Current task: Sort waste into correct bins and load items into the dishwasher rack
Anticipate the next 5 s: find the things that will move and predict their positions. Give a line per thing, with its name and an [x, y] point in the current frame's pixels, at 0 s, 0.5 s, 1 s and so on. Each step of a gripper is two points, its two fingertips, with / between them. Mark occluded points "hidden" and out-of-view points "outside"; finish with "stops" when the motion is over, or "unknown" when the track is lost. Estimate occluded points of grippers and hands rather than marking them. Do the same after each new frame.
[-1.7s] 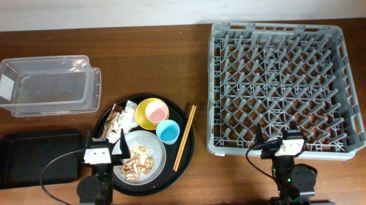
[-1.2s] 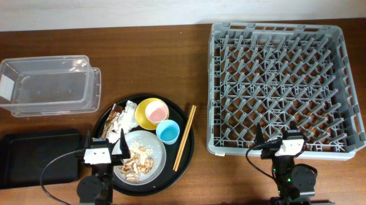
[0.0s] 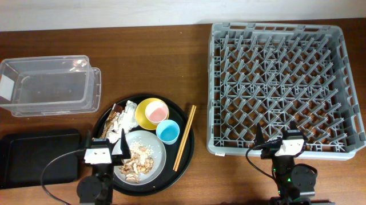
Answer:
crumpled white napkin: [116, 126] [116, 126] [116, 126] [116, 126] [116, 126] [116, 127] [107, 87] [78, 80] [71, 85] stops
robot's left gripper: [90, 133]/[123, 132] [131, 131]/[160, 158] [112, 116]/[143, 127] [108, 125]/[126, 119] [122, 125]/[133, 122] [126, 126]/[126, 126] [104, 74]/[104, 74] [47, 58]/[58, 51] [114, 100]/[123, 97] [121, 117]/[129, 116] [128, 123]/[133, 122]

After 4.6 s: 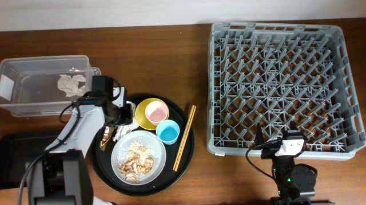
crumpled white napkin: [127, 120] [126, 120] [101, 92] [49, 63] hidden [54, 95] stops
gold foil wrapper: [111, 126] [111, 126] [111, 126] [111, 126] [111, 126] [111, 126] [114, 122] [53, 74] [45, 98] stops
robot's left gripper: [126, 119]/[134, 118] [131, 122]/[131, 122] [114, 80]/[114, 80] [28, 69]/[57, 53] [110, 107]/[128, 107] [108, 116]/[122, 116] [118, 119]/[118, 119] [39, 50]/[47, 46] [35, 44]/[54, 27] [39, 137]/[59, 107] [32, 145]/[53, 113]
robot's right gripper: [259, 125]/[290, 124] [259, 125]/[290, 124] [259, 125]/[290, 124] [260, 125]/[290, 124] [260, 125]/[290, 124] [260, 125]/[290, 124] [260, 125]/[290, 124] [260, 125]/[290, 124] [260, 125]/[290, 124] [259, 125]/[290, 124] [249, 126]/[275, 117]

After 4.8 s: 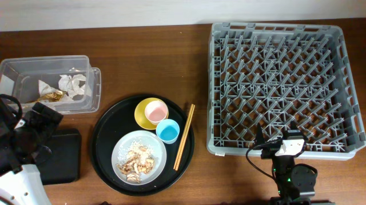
blue cup: [168, 132] [168, 132] [168, 132] hidden hidden hidden hidden hidden [268, 61] [261, 60] [263, 63]
robot's right gripper: [259, 125]/[290, 124] [259, 135]/[251, 126] [253, 119]/[278, 127] [163, 145]/[192, 133] [139, 133]/[158, 126] [150, 138]/[160, 132] [155, 138]/[162, 134] [159, 134]/[160, 134] [238, 65]/[239, 65] [267, 51]/[267, 51] [265, 62]/[265, 63]

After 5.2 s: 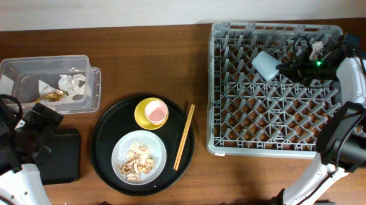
blue cup: [266, 65] [273, 81] stops
pink cup: [156, 112] [156, 112] hidden hidden [225, 47] [250, 79] [260, 95] [266, 101] [274, 106] stops
robot's right gripper: [277, 70]/[278, 72] [261, 66]/[271, 70] [131, 124]/[145, 115] [142, 120]/[147, 117] [188, 58]/[189, 58] [244, 77]/[244, 77] [266, 91]/[266, 92] [276, 96]/[276, 97] [297, 86]/[300, 88] [186, 127]/[192, 126] [183, 143]/[188, 143]

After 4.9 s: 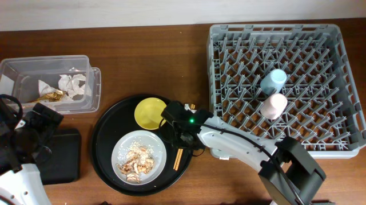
wooden chopstick: [185, 137] [186, 138] [173, 130] [174, 132] [188, 123] [219, 98] [250, 73] [253, 85] [252, 93] stops
wooden chopstick: [183, 137] [185, 137] [172, 130] [170, 135] stops
robot's right gripper: [181, 143]/[188, 143] [181, 143]/[187, 143] [170, 134]/[172, 134] [170, 135]/[173, 135] [170, 131]/[178, 131] [180, 133]/[181, 133] [251, 69]/[251, 69] [243, 75]/[257, 74] [182, 126]/[199, 123] [163, 133]/[175, 131] [167, 141]/[178, 139]

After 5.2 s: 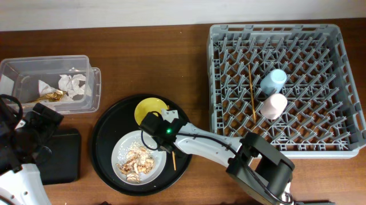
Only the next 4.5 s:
yellow bowl: [152, 113] [153, 113] [153, 113] [153, 113] [153, 113] [153, 113] [163, 104] [217, 55] [253, 31] [254, 42]
wooden chopstick: [172, 138] [197, 101] [233, 82] [239, 88] [243, 91] stops
robot's right gripper: [168, 140]/[175, 139] [195, 102]/[196, 102] [253, 75]/[253, 75] [244, 84]/[257, 83] [176, 97]/[192, 94] [130, 117]/[148, 108] [141, 120]/[142, 119] [215, 38]/[216, 38] [245, 26]/[245, 26] [269, 39]/[271, 45]

